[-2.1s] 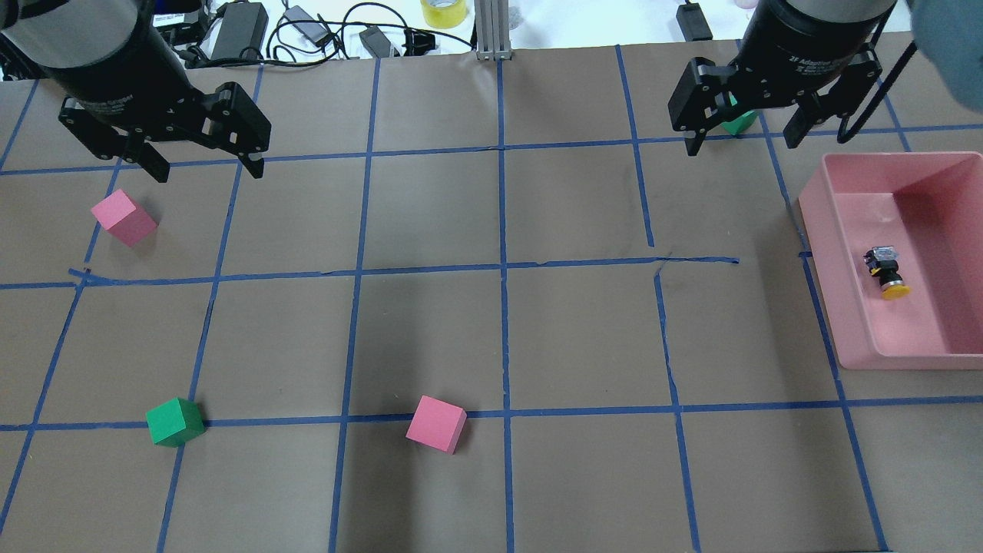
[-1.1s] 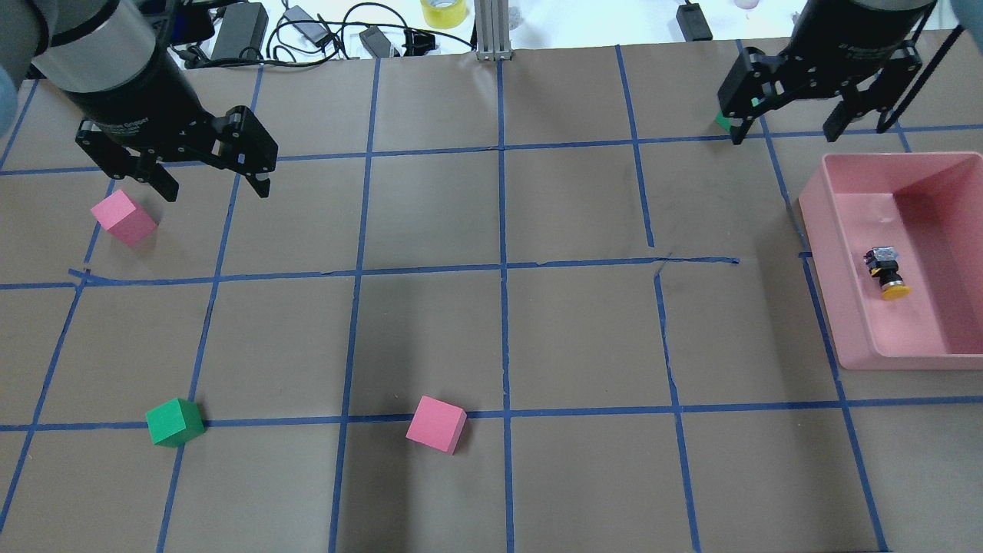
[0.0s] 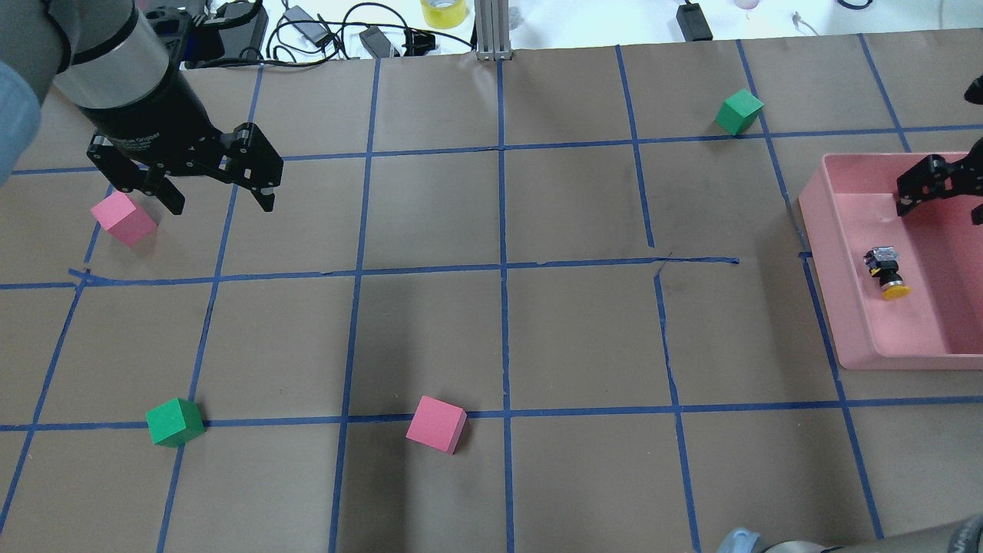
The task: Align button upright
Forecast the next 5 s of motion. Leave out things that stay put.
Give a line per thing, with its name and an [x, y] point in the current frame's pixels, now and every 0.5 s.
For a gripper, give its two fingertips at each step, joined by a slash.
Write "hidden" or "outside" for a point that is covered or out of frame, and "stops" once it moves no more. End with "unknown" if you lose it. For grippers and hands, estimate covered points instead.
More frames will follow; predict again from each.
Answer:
robot's left gripper: [185, 209]/[268, 205] [187, 217]/[270, 213] [194, 228]/[275, 224] [195, 231]/[276, 228] [203, 235]/[281, 231] [192, 234]/[271, 232] [189, 225]/[269, 223] [197, 217]/[276, 214] [195, 222]/[274, 217] [188, 227]/[266, 220] [181, 224]/[260, 217]
robot's right gripper: [899, 221]/[967, 230] [881, 248]/[942, 256] [876, 255]/[936, 262] [874, 254]/[933, 259] [875, 247]/[932, 244] [873, 251]/[929, 245] [868, 255]/[922, 249] [864, 257]/[917, 251] [862, 261]/[914, 255] [860, 264]/[909, 259] [871, 263]/[894, 260]

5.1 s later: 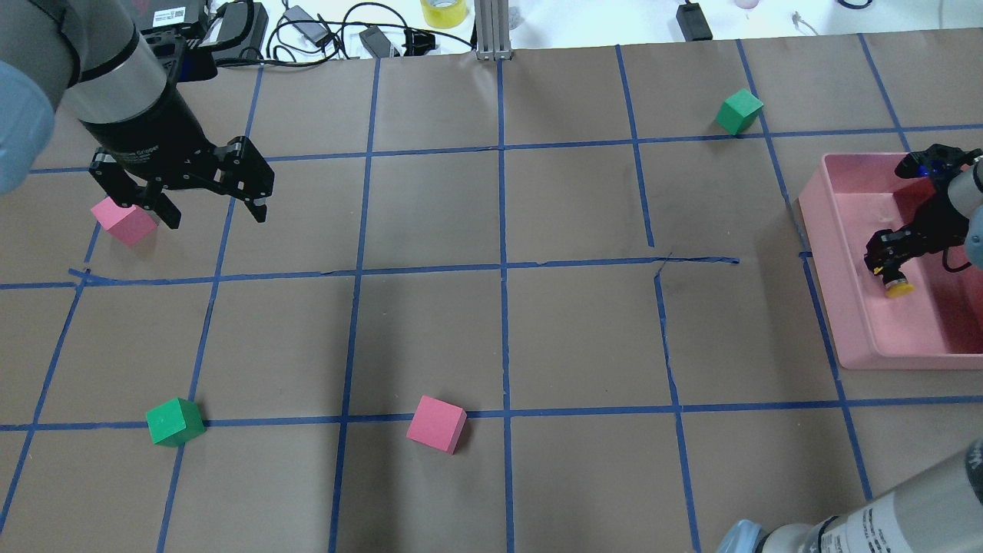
black push button with yellow cap: [891, 270] [919, 223] [819, 200] [705, 180] [608, 185] [534, 222] [495, 257] [490, 280] stops
robot's left gripper: [180, 225]/[261, 218] [211, 239]/[289, 227] [246, 237]/[318, 218] [233, 242]/[307, 225] [230, 242]/[304, 226] [230, 226]/[303, 211] [232, 228]/[305, 214] [243, 251]/[314, 238] [249, 266]/[318, 258] [246, 268]/[315, 260] [241, 265]/[309, 260]
robot's right gripper: [872, 261]/[894, 259] [894, 220]/[917, 217] [860, 157]/[885, 151] [703, 143]/[730, 138] [558, 176]/[584, 175] [490, 223]/[514, 221] [482, 258]/[505, 256] [476, 269]/[499, 267] [479, 276]/[502, 273] [478, 275]/[504, 272] [482, 241]/[536, 232]

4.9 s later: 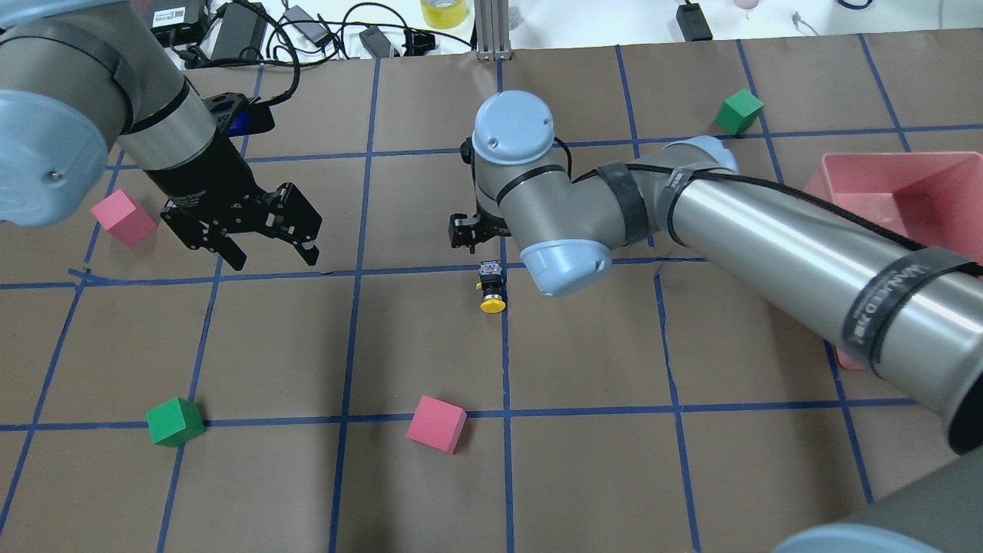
black push button with yellow cap: [491, 287] [491, 287] [491, 287] [491, 287] [491, 287] [491, 287] [491, 287] [491, 287] [493, 281] [495, 273] [497, 266]
robot's left gripper: [244, 265]/[311, 260] [241, 260]/[311, 254] [302, 235]/[368, 230] [391, 237]/[451, 230] [433, 263]/[490, 254] [448, 289]/[503, 279] [456, 294]/[509, 285] [465, 300]/[512, 291] [481, 299]/[500, 295] [485, 283]/[504, 277] [496, 280]/[508, 265]
robot's right gripper: [476, 246]/[529, 238] [572, 193]/[639, 181] [630, 148]/[712, 136] [634, 135]/[717, 122] stops

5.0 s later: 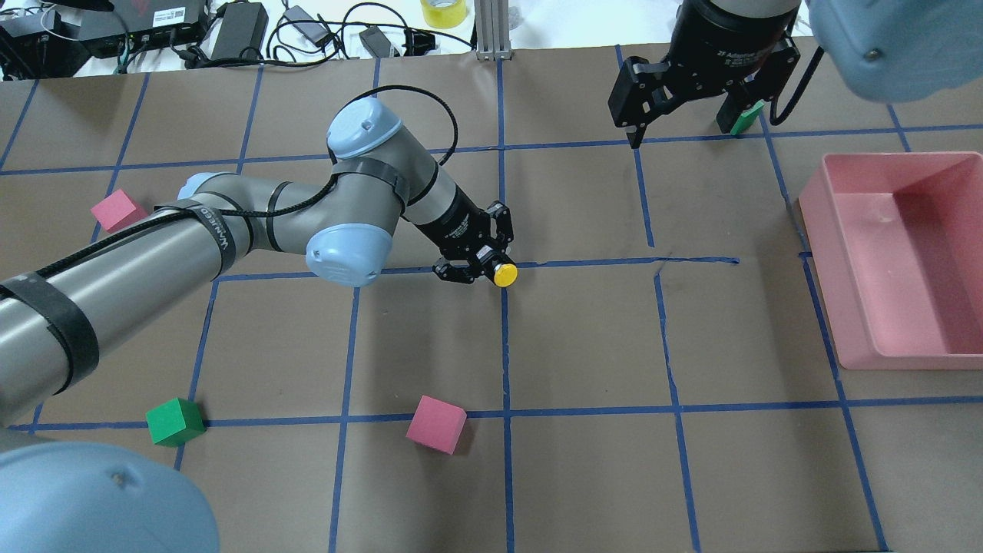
black push button with yellow cap: [496, 266] [503, 264] [506, 249] [510, 268] [512, 274] [512, 278] [509, 282] stops
robot's left gripper: [495, 279]/[508, 264] [505, 273]/[513, 255] [510, 258]/[514, 239] [515, 277]/[519, 258] [519, 280]/[522, 261] [516, 284]/[519, 266] [514, 287]/[517, 269] [507, 299]/[513, 259] [480, 303]/[491, 255] [400, 270]/[418, 222] [299, 228]/[340, 185]

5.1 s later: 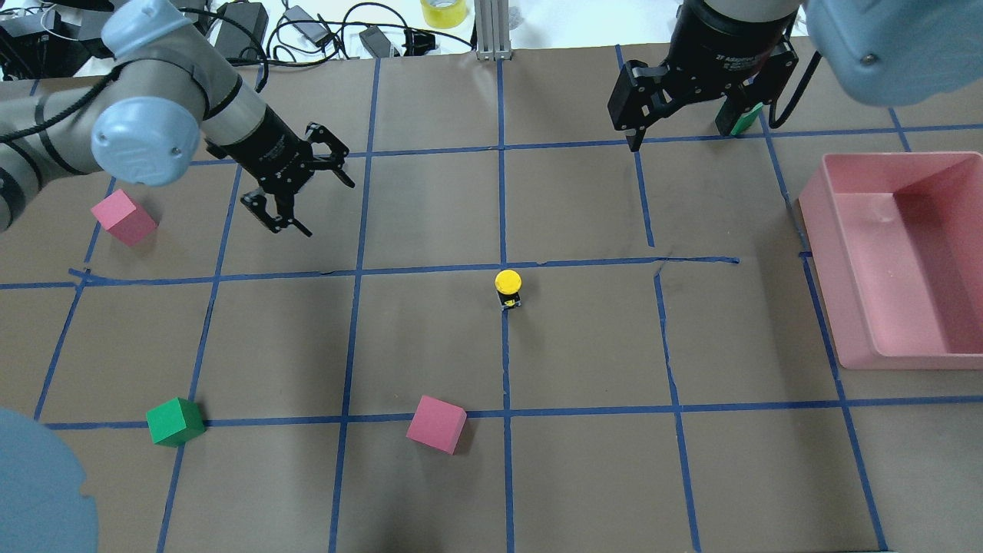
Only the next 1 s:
robot's left gripper: [279, 221]/[326, 182] [208, 176]/[277, 155] [195, 159]/[277, 148]

